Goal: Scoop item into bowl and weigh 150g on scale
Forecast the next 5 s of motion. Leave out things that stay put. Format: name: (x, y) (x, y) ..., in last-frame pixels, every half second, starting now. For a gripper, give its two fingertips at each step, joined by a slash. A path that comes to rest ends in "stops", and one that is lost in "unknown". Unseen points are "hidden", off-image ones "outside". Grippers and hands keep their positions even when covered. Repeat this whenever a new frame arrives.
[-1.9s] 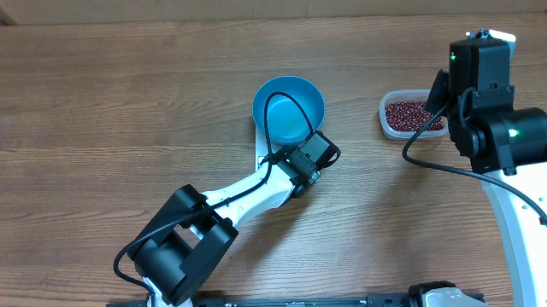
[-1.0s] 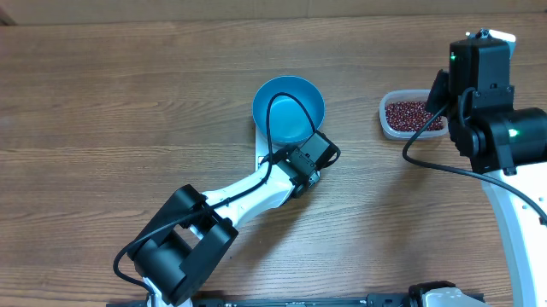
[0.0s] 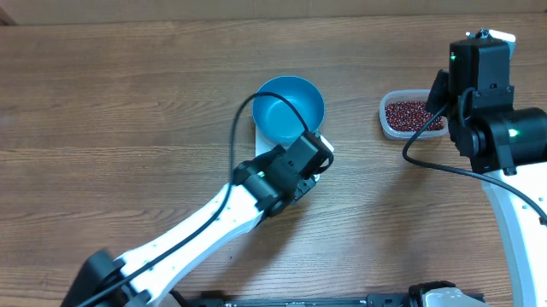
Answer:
robot's left gripper: (290, 165)/(290, 165) (270, 143)/(270, 143) (245, 130)/(289, 149) (246, 131)/(289, 149) (245, 135)/(288, 154) (230, 143)/(273, 163) (225, 139)/(268, 163) (231, 138)/(272, 161) (233, 135)/(274, 158) stops
robot's right gripper: (461, 86)/(461, 86) (461, 84)/(461, 84) (461, 83)/(461, 83) (461, 83)/(461, 83) (462, 83)/(462, 83) (461, 83)/(461, 83) (457, 84)/(457, 84) (448, 87)/(448, 87) (434, 95)/(434, 95) (423, 96)/(423, 96) (420, 96)/(420, 96)

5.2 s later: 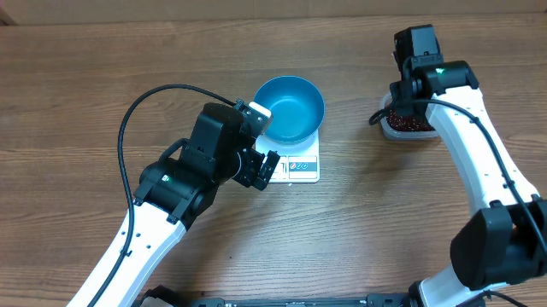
blue measuring scoop: hidden hidden hidden (426, 114) (424, 114) (420, 114) (418, 114) (419, 113) (425, 112) (434, 109) (435, 106)
robot's right gripper: (423, 96)/(423, 96) (422, 98)/(422, 98) (423, 101)/(423, 101) (422, 103)/(422, 103) (413, 112)/(413, 112) (403, 114)/(403, 114) (413, 111)/(414, 111) (418, 113)/(418, 113) (434, 112)/(434, 112) (451, 109)/(451, 109) (451, 108)/(451, 108)

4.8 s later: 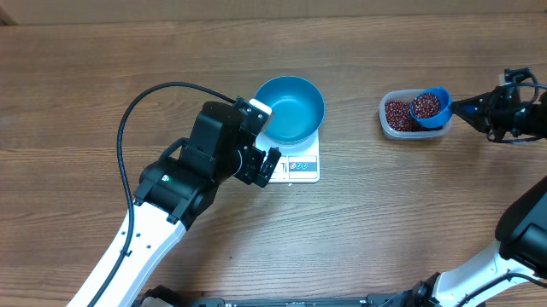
blue measuring scoop: (437, 107) (432, 104) (420, 93) (386, 83) (346, 78) (312, 87) (298, 95) (294, 99) (293, 103) (291, 101) (297, 94)
robot's right gripper: (452, 108)/(452, 108) (448, 106)/(448, 106) (437, 96)/(437, 96) (403, 86)/(403, 86) (364, 76)/(364, 76) (324, 86)/(324, 86) (310, 93)/(310, 93) (298, 100)/(298, 100) (296, 103)/(296, 103) (299, 100)/(299, 100) (302, 92)/(302, 92)

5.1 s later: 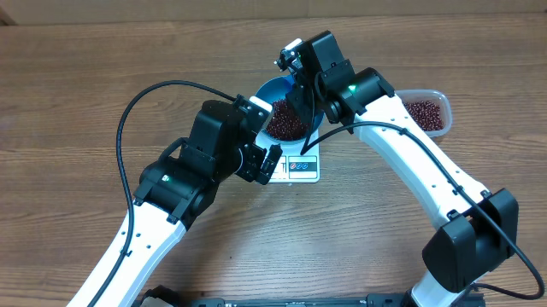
blue measuring scoop: (298, 92) (303, 84) (305, 85) (350, 66) (411, 39) hidden hidden (425, 107) (419, 115) (410, 114) (411, 113)
robot's right gripper: (302, 92)/(302, 92) (308, 86)/(308, 86) (311, 88)/(311, 88) (333, 63)/(333, 63) (398, 50)/(398, 50) (461, 68)/(461, 68) (430, 91)/(430, 91) (421, 97)/(421, 97) (410, 110)/(410, 110) (395, 110)/(395, 110) (410, 108)/(410, 108)

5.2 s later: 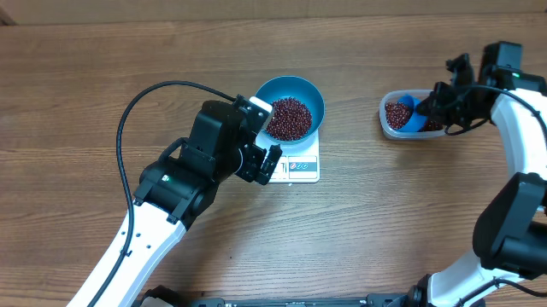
blue measuring scoop: (414, 113) (424, 109) (429, 104) (426, 93) (408, 75) (366, 72) (339, 78) (327, 82) (316, 85) stops
robot's right gripper: (420, 110)/(420, 110) (436, 109)/(436, 109) (444, 104)/(444, 104) (440, 97)/(440, 97) (431, 76)/(431, 76) (380, 71)/(380, 71) (334, 85)/(334, 85) (317, 90)/(317, 90) (323, 85)/(323, 85) stops

